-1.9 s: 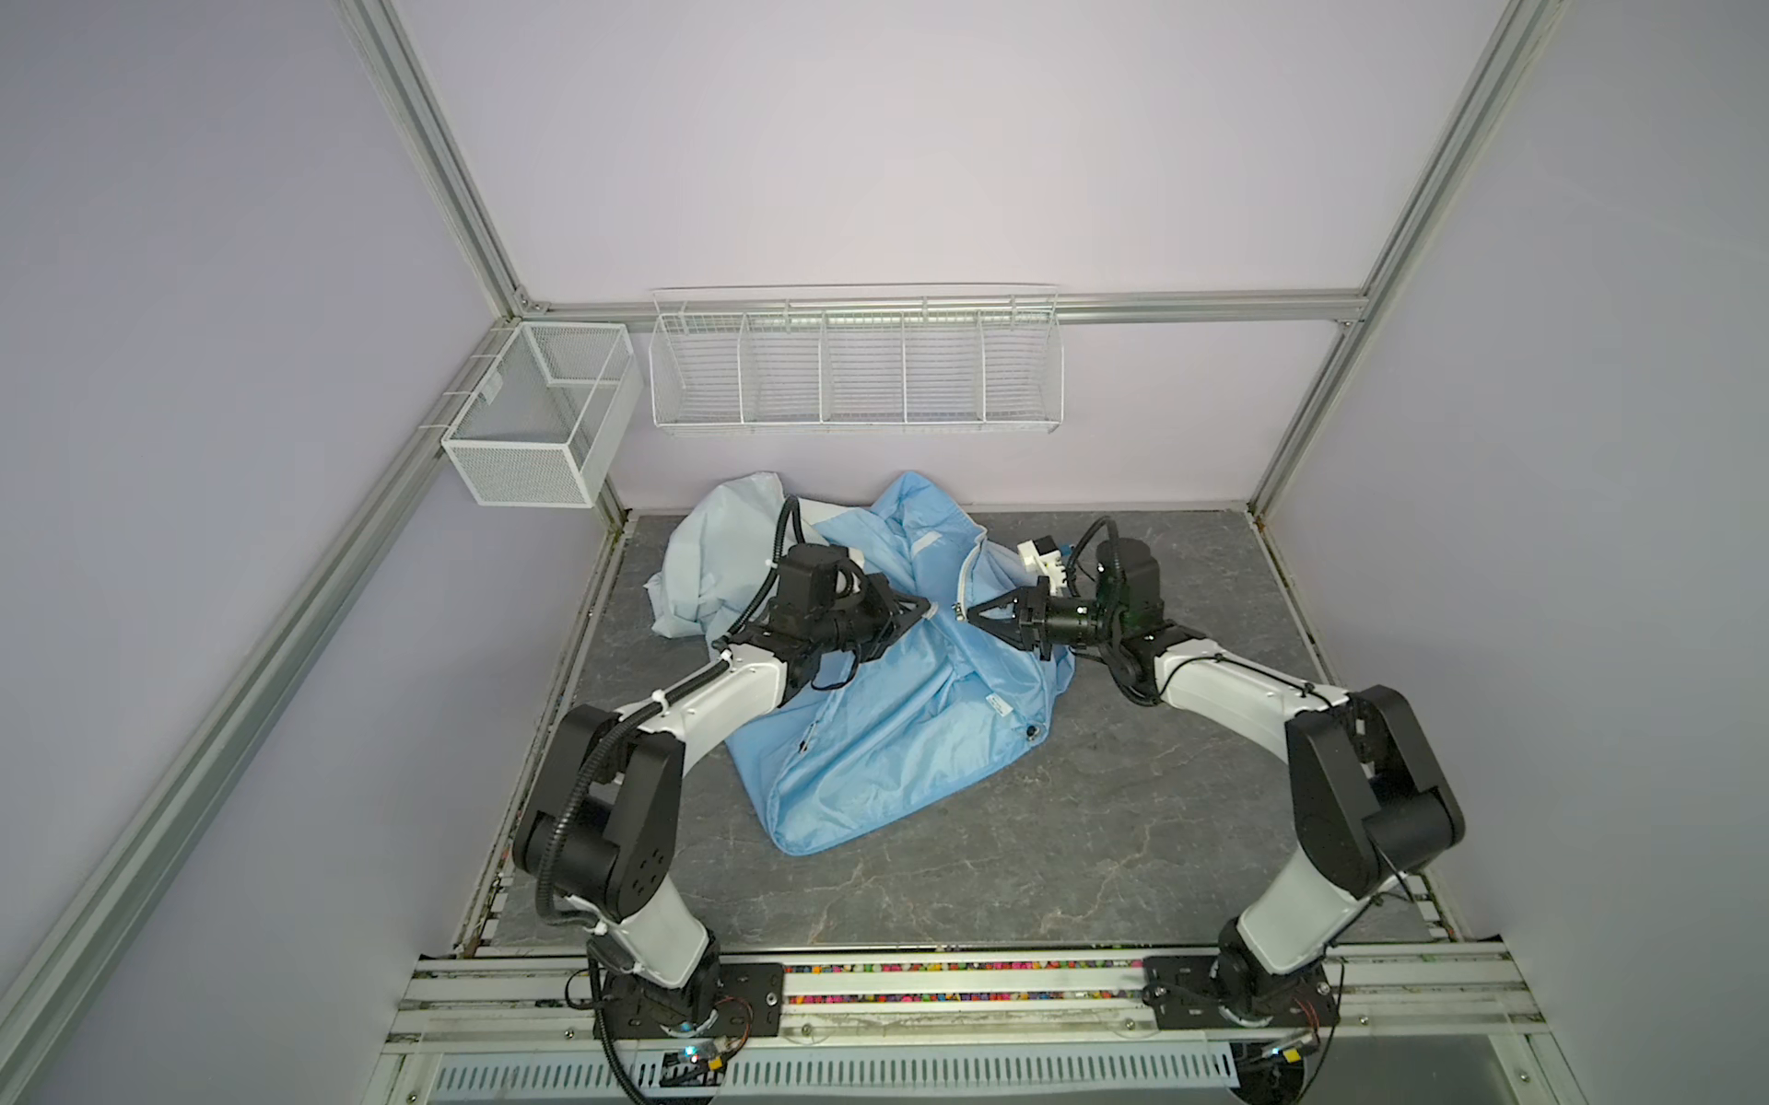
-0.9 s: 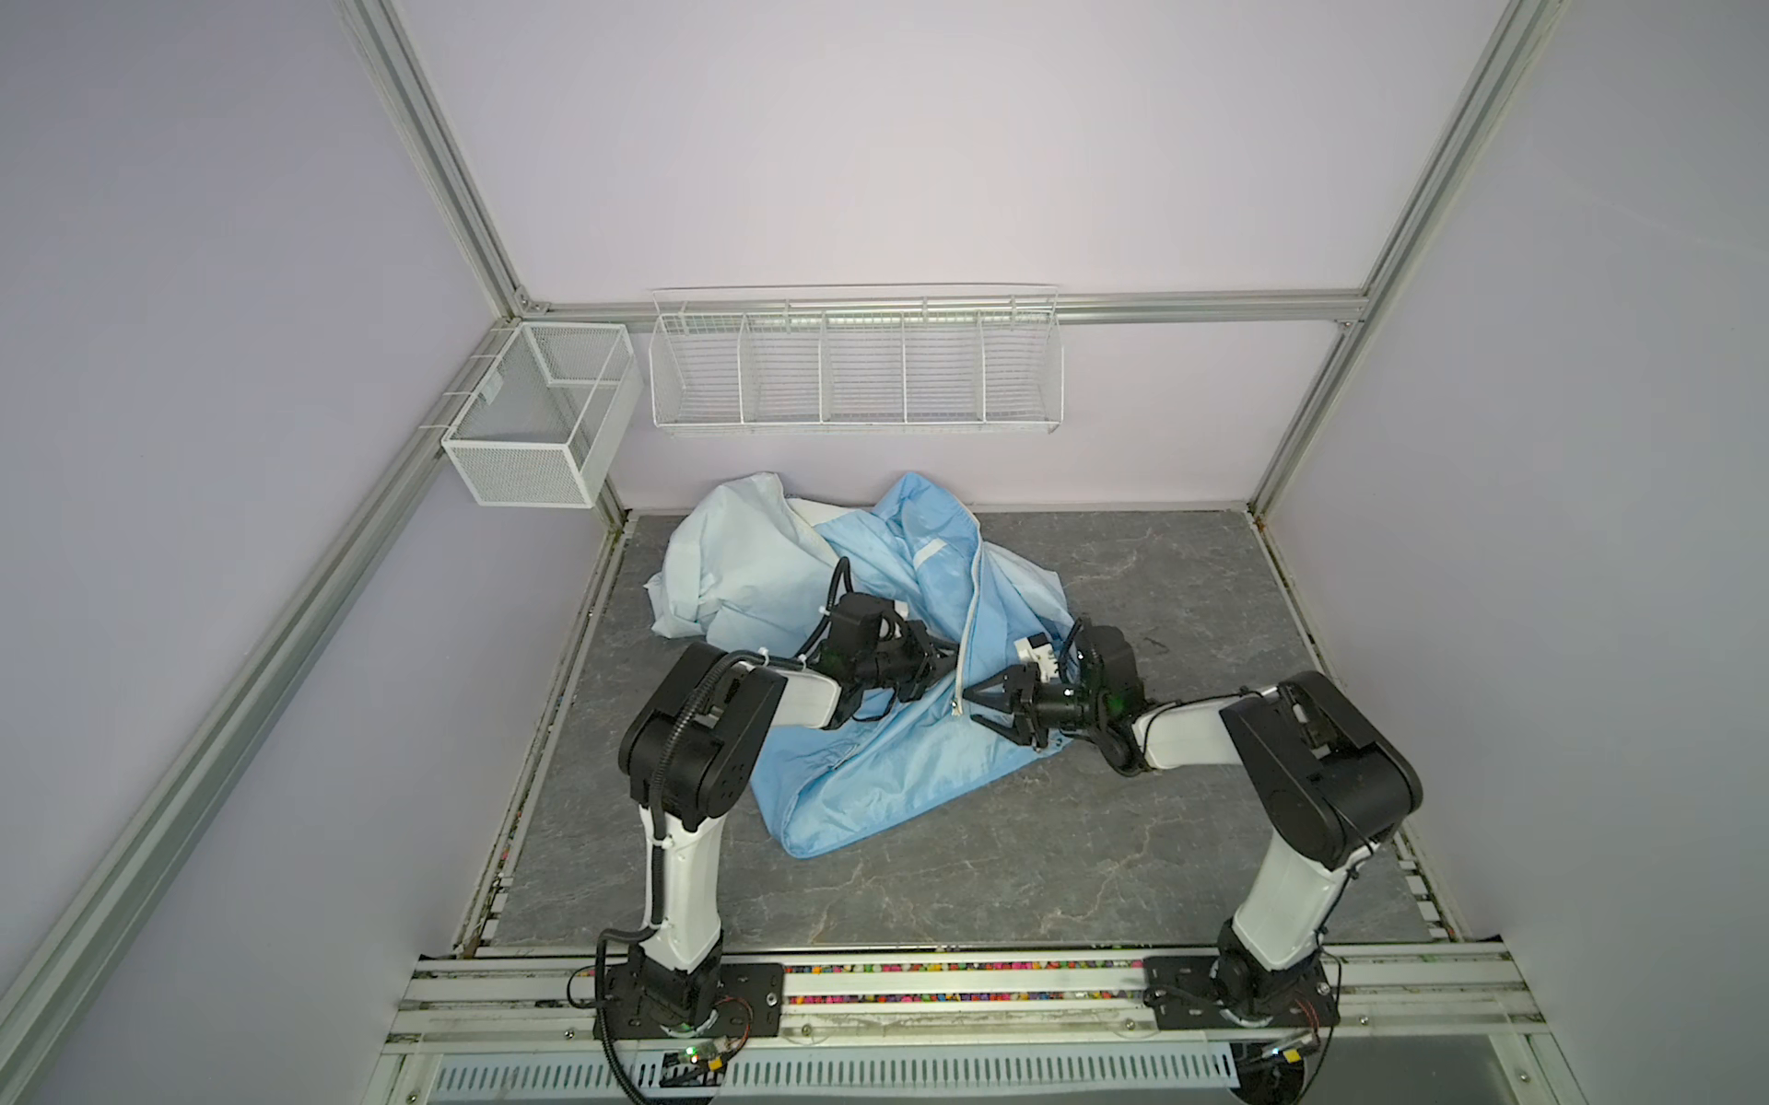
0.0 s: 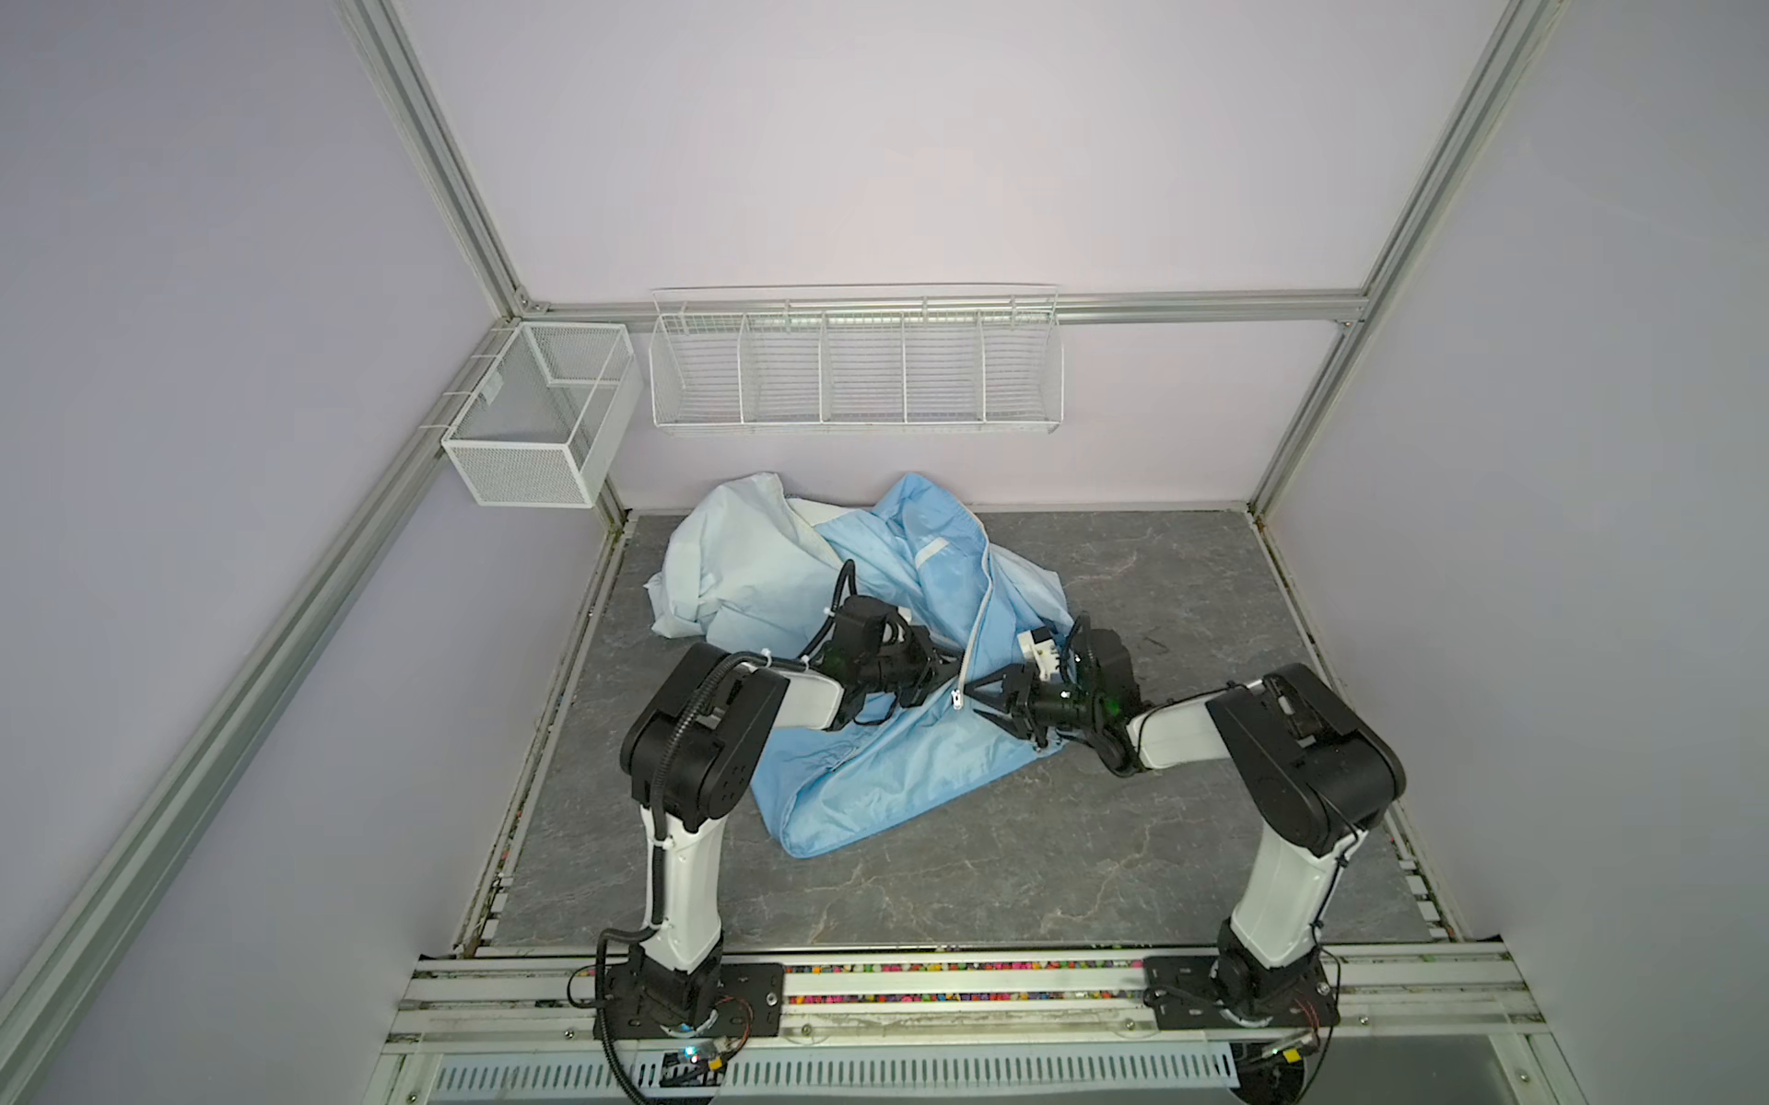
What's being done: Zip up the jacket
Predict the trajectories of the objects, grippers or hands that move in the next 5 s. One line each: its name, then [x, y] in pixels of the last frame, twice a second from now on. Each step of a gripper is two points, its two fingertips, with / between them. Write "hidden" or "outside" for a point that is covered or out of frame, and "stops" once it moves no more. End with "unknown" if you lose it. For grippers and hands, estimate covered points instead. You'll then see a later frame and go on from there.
robot's left gripper: [968, 664]/[969, 663] [969, 667]/[970, 666] [972, 670]/[972, 669] [974, 674]/[974, 673] [979, 680]/[980, 679] [993, 685]/[994, 684] stops
robot's right gripper: [964, 689]/[973, 706] [965, 687]/[977, 706] [960, 678]/[969, 696] [968, 681]/[983, 717] [1016, 674]/[1059, 711] [1001, 688]/[1030, 738] [983, 669]/[1000, 718] [981, 663]/[990, 702] [990, 666]/[999, 708] [993, 672]/[997, 692] [994, 675]/[998, 691]

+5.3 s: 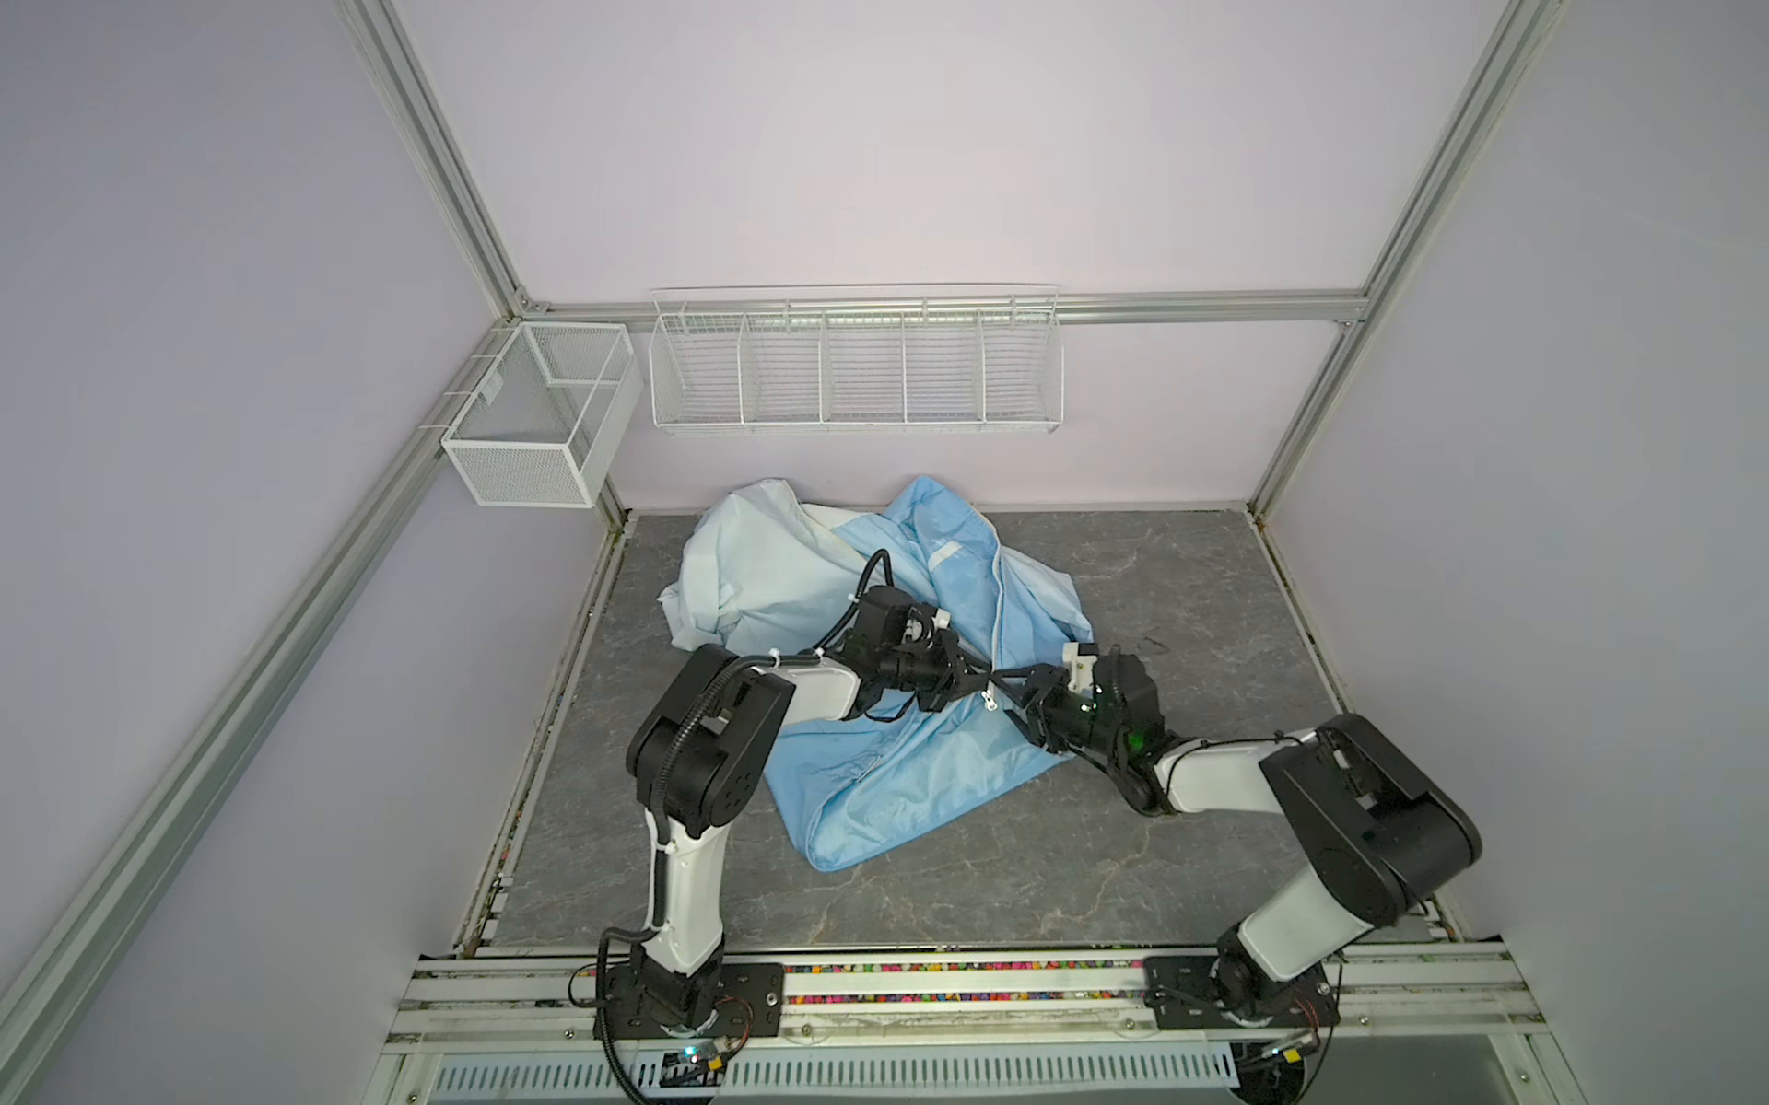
light blue jacket: [879, 660] [879, 660] [879, 660] [879, 660] [880, 659] [884, 656] [892, 639] [891, 627] stops
robot's left gripper: [998, 679]/[999, 678] [999, 678]/[999, 677] [999, 678]/[999, 677] [997, 676]/[998, 675] [942, 659]/[943, 658] [896, 592]/[898, 591] [894, 512]/[895, 511] [909, 442]/[911, 442] [911, 441]/[912, 440] stops
robot's right gripper: [991, 676]/[998, 699] [992, 681]/[998, 698] [987, 680]/[991, 694] [986, 681]/[987, 684] [983, 637]/[983, 639] [1002, 578]/[1004, 579] [999, 510]/[1000, 511] [977, 475]/[977, 477] [953, 459]/[953, 461] [945, 452]/[944, 454] [948, 446]/[947, 448]

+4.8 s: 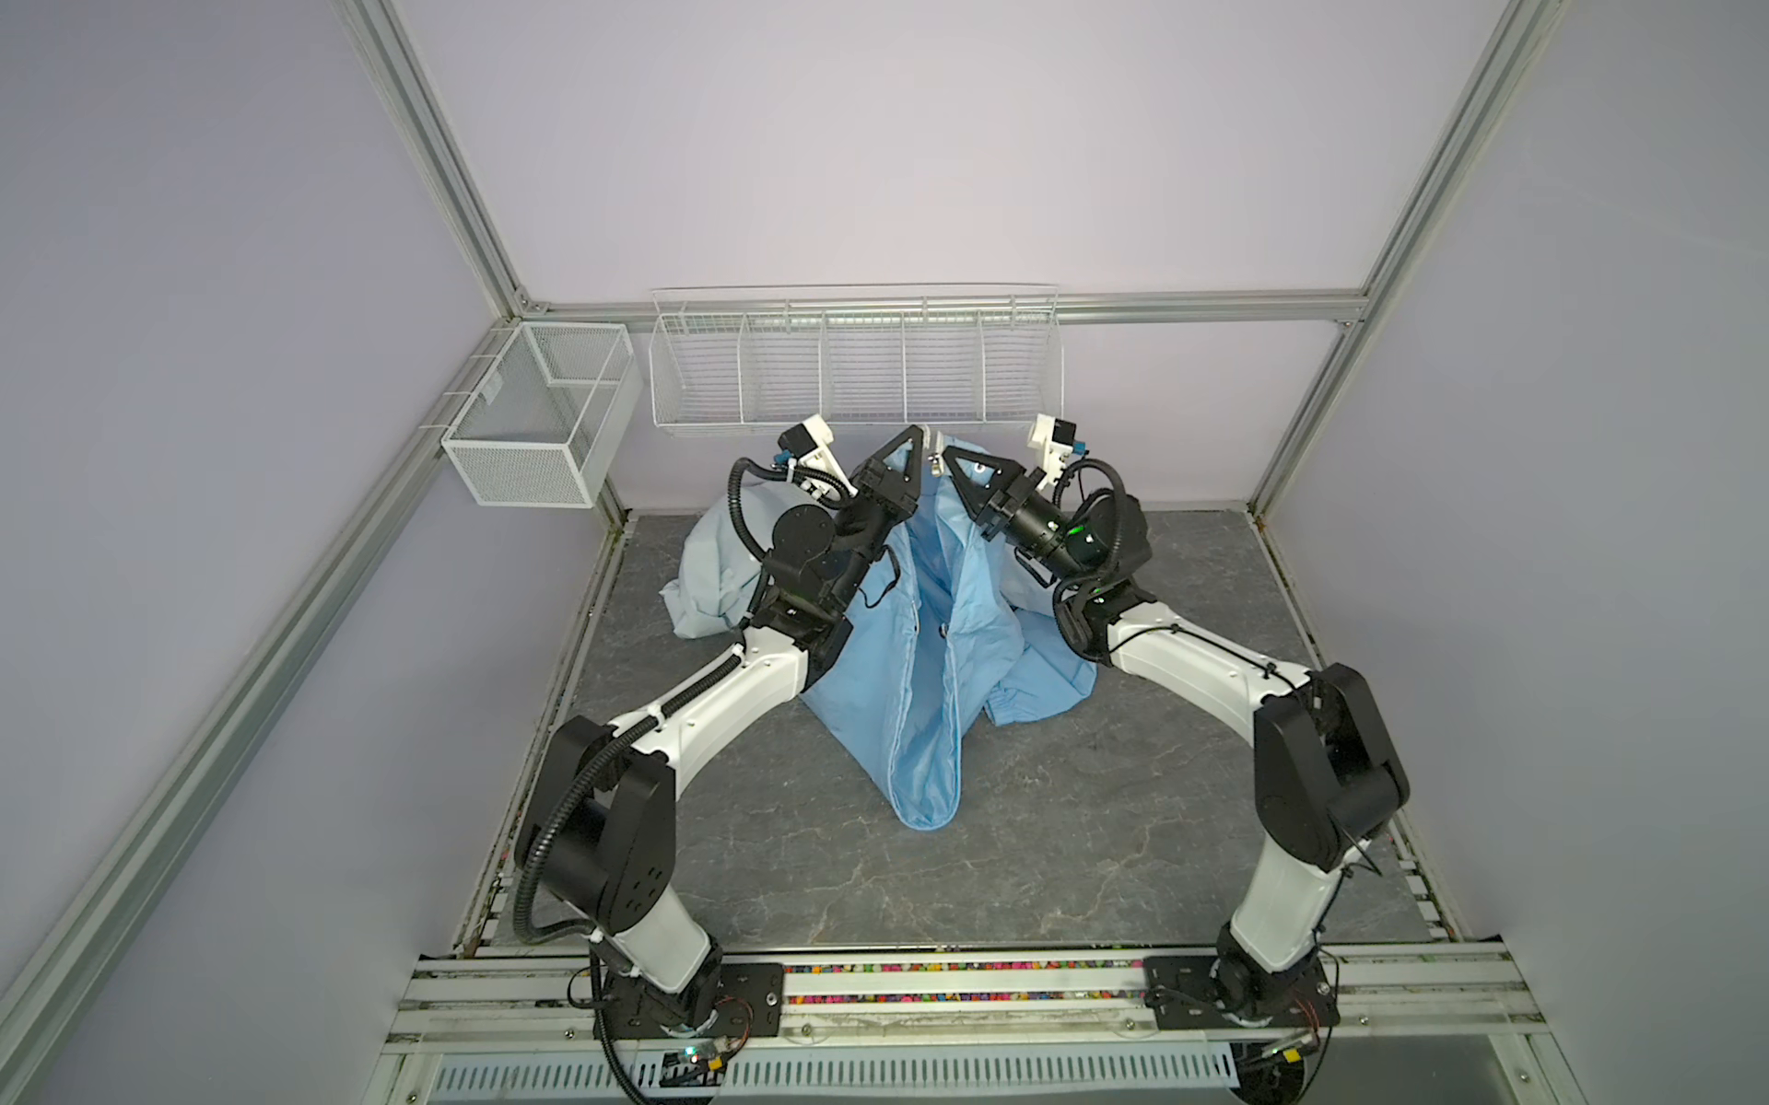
robot's left gripper: [919, 433]/[920, 433] [918, 429]/[918, 428] [918, 430]/[919, 430] [918, 432]/[919, 431] [921, 435]/[921, 434] [922, 439]/[923, 438] [924, 459]/[924, 458] [923, 485]/[923, 484] [925, 525]/[925, 524] stops
robot's right gripper: [945, 450]/[944, 451] [949, 444]/[948, 445] [940, 442]/[939, 444] [942, 440]/[941, 441] [943, 434]/[942, 435] [943, 431]/[942, 433] [940, 442]/[940, 444] [938, 471]/[938, 474] [946, 528]/[956, 572] [966, 533]/[971, 579] [942, 531]/[939, 589]

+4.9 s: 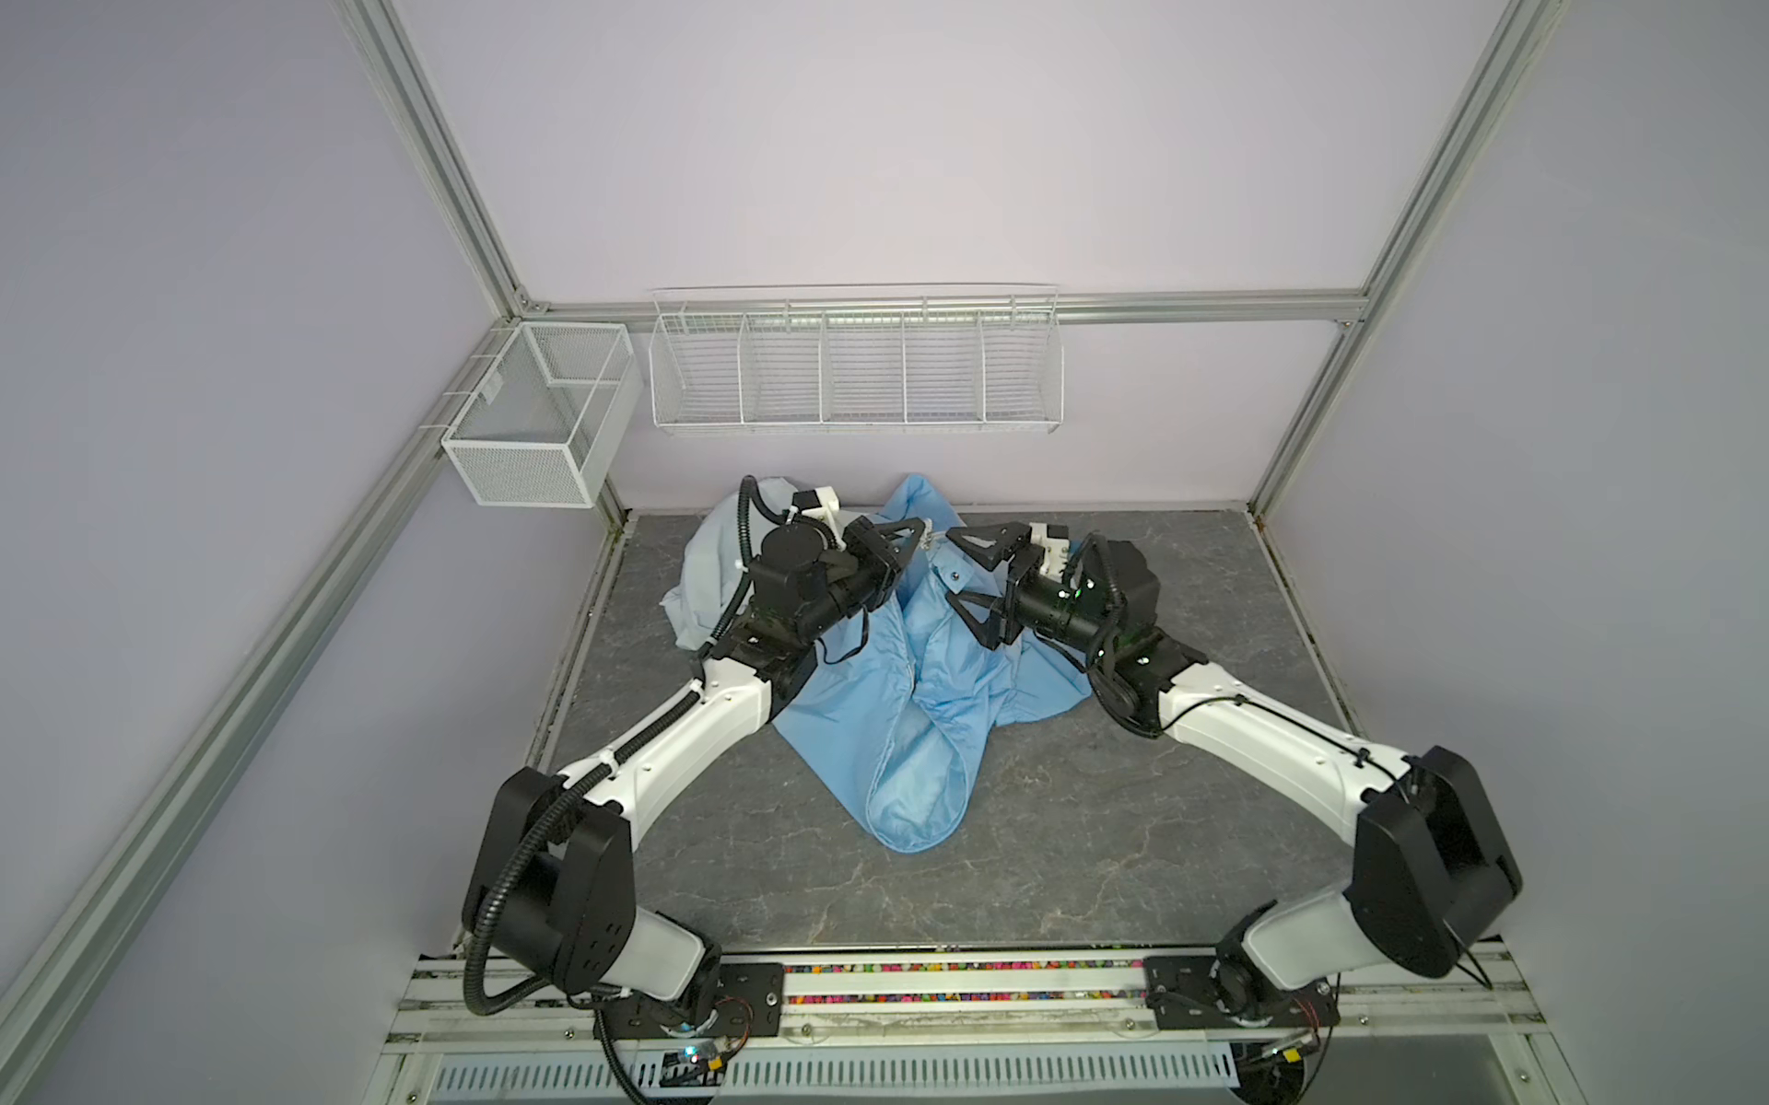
robot's left gripper: [920, 527]/[921, 526] [921, 525]/[922, 523] [921, 522]/[921, 521] [920, 527]/[921, 526] [917, 531]/[918, 530] [920, 530]/[920, 528] [926, 533]/[926, 531] [932, 554]/[933, 552] [943, 586]/[943, 585] [942, 614]/[942, 612] [945, 616]/[946, 615]
robot's right gripper: [948, 532]/[946, 592] [929, 516]/[921, 571] [938, 513]/[933, 541] [936, 518]/[934, 525] [933, 505]/[932, 508] [930, 497]/[929, 500] [932, 495]/[931, 498] [943, 525]/[942, 528] [951, 572]/[952, 575] [954, 586]/[955, 590] [957, 595]/[958, 599]

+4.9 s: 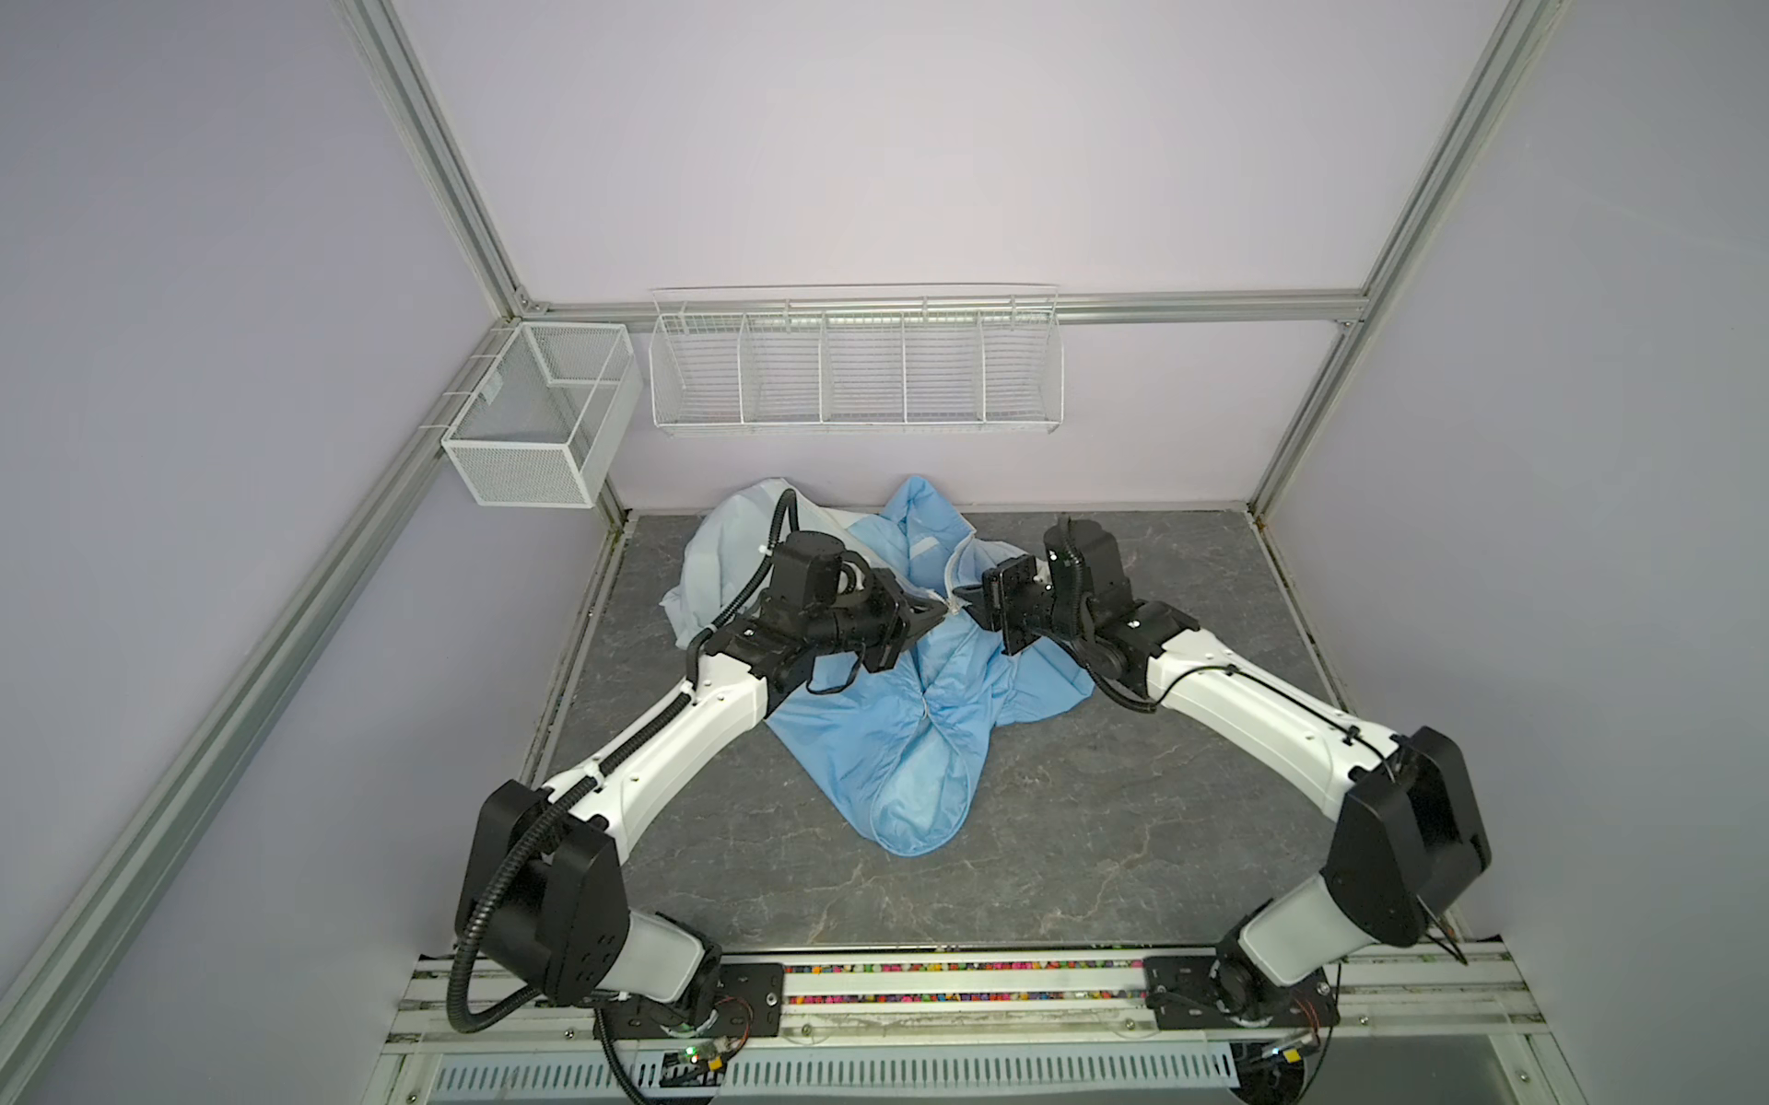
robot's left gripper: [943, 614]/[944, 612] [962, 646]/[963, 644] [969, 705]/[969, 704] [963, 739]/[964, 737] [976, 705]/[976, 703] [976, 652]/[977, 651] [951, 559]/[951, 557] [967, 524]/[967, 523] [973, 487]/[973, 486] stops
robot's right gripper: [956, 590]/[956, 594] [978, 626]/[978, 629] [988, 701]/[990, 704] [983, 745]/[985, 747] [988, 725]/[990, 728] [989, 637]/[991, 640] [993, 541]/[993, 544] [1003, 499]/[1002, 502] [1008, 481]/[1007, 484] stops

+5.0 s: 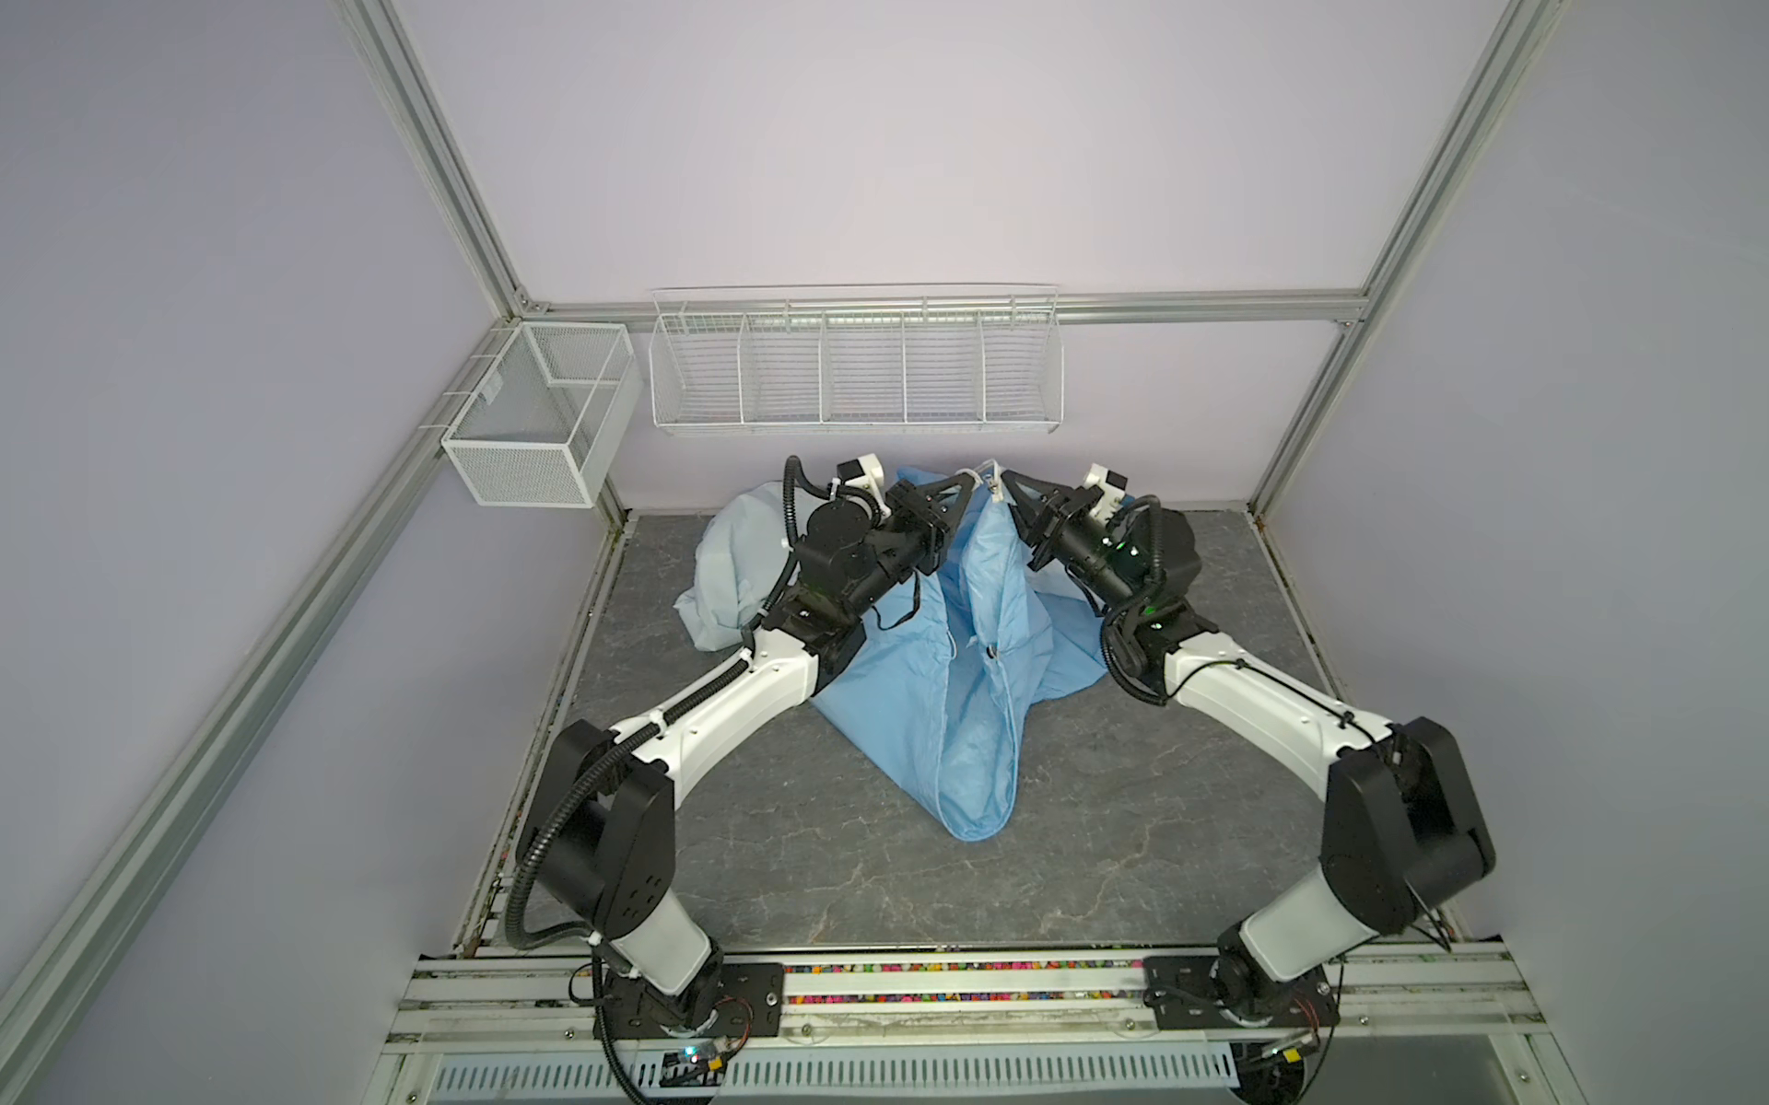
robot's left gripper: [972, 483]/[973, 482] [973, 485]/[973, 483] [972, 488]/[972, 486] [969, 491]/[969, 489] [968, 490]/[968, 488] [974, 482]/[975, 480] [976, 490]/[976, 489] [922, 477]/[922, 475] [953, 472]/[953, 471] stops

